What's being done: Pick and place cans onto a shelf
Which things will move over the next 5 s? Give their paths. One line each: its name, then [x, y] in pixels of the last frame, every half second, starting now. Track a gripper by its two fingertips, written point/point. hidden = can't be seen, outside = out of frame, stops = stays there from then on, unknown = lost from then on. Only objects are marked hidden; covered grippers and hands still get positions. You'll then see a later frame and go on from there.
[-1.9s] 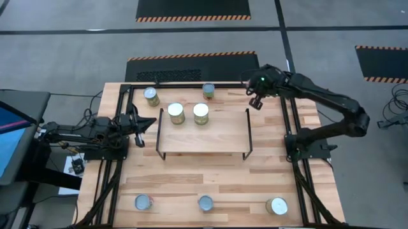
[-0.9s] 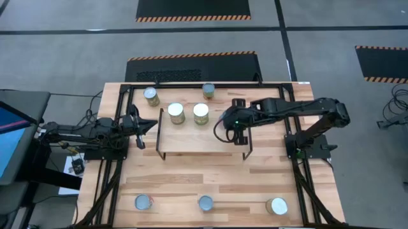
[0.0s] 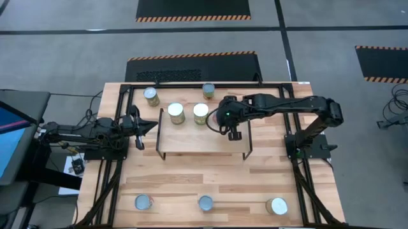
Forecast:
robot's left gripper: [158, 123]/[158, 123] [158, 123]/[158, 123] [158, 123]/[158, 123] [158, 123]/[158, 123] [158, 123]/[158, 123] [158, 123]/[158, 123] [158, 122]/[158, 122] [158, 123]/[158, 123] [159, 124]/[159, 124] [163, 137]/[163, 137] [162, 144]/[162, 144]
robot's right gripper: [222, 122]/[222, 122] [222, 123]/[222, 123] [222, 124]/[221, 122] [220, 126]/[219, 120] [220, 124]/[220, 119] [222, 121]/[222, 114] [236, 98]/[236, 97] [233, 89]/[233, 88] [233, 85]/[233, 85] stops

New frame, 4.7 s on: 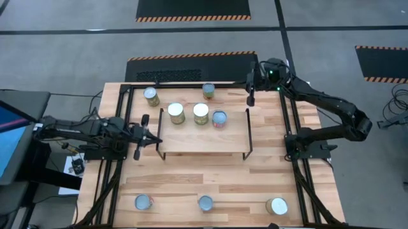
can with red and white label: [143, 202] [143, 202] [143, 202] [143, 202] [143, 202] [143, 202] [143, 202] [162, 190] [180, 177] [189, 172] [196, 167]
robot's left gripper: [163, 142]/[163, 142] [162, 147]/[162, 147] [163, 161]/[163, 161] [150, 173]/[150, 173] [143, 189]/[142, 192] [144, 190]/[143, 194] [144, 193]/[144, 194] [156, 188]/[156, 188] [175, 168]/[175, 168] [185, 161]/[185, 161] [194, 161]/[194, 161]
robot's right gripper: [233, 84]/[233, 84] [233, 84]/[233, 84] [232, 86]/[232, 86] [231, 88]/[231, 87] [226, 96]/[227, 96] [225, 100]/[225, 100] [225, 101]/[225, 101] [227, 120]/[227, 119] [227, 125]/[227, 125] stops

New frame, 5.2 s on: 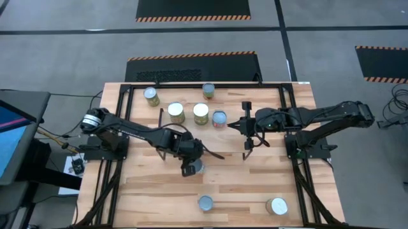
robot's left gripper: [195, 159]/[195, 159] [196, 157]/[196, 159] [194, 160]/[194, 160] [180, 156]/[180, 156] [171, 158]/[171, 158] [162, 148]/[162, 148] [156, 144]/[156, 144] [157, 143]/[157, 143] [157, 141]/[157, 141] stops
robot's right gripper: [228, 126]/[228, 126] [228, 129]/[228, 128] [228, 130]/[228, 130] [227, 133]/[227, 132] [227, 131]/[227, 131] [227, 131]/[227, 131] [227, 131]/[227, 131] [223, 142]/[223, 142] [206, 167]/[205, 163] [199, 175]/[197, 166] [198, 171]/[197, 164]

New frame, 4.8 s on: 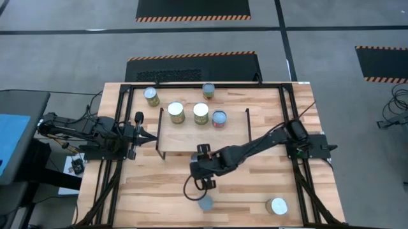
can with red and white label: [198, 160] [198, 160] [198, 160] [198, 160] [198, 160] [198, 160] hidden [210, 157] [228, 119] hidden hidden
robot's right gripper: [198, 171]/[197, 164] [198, 170]/[197, 163] [198, 168]/[197, 162] [199, 171]/[199, 162] [199, 168]/[199, 163] [199, 165]/[199, 163] [199, 173]/[199, 172] [220, 159]/[220, 159] [233, 124]/[233, 124] [238, 121]/[238, 121] [236, 118]/[236, 118]

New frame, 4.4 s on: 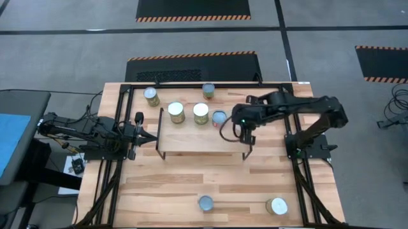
robot's right gripper: [240, 122]/[240, 121] [236, 118]/[236, 118] [235, 119]/[236, 118] [233, 121]/[235, 115] [234, 125]/[235, 118] [231, 174]/[231, 174] [254, 199]/[255, 198] [269, 206]/[273, 203] [268, 210]/[275, 205] [267, 209]/[273, 206] [270, 207]/[274, 204]

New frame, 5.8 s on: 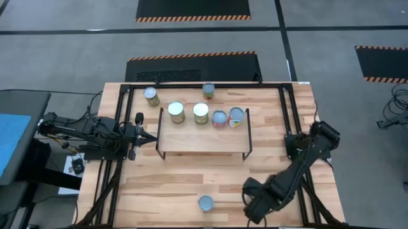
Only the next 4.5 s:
large green can: hidden [205, 176] [196, 177] hidden hidden [173, 163] [170, 162] [175, 163] [178, 164] [182, 166]
robot's left gripper: [158, 140]/[158, 140] [158, 139]/[158, 139] [158, 139]/[158, 139] [159, 140]/[159, 140] [160, 142]/[160, 142] [159, 150]/[159, 150] [159, 165]/[159, 165] [158, 179]/[157, 181] [166, 176]/[165, 181] [173, 170]/[173, 175]
robot's right gripper: [259, 201]/[259, 201] [216, 178]/[216, 178] [198, 165]/[198, 165] [192, 180]/[192, 180] [196, 182]/[196, 182] [196, 188]/[196, 188] [199, 185]/[199, 185] stops

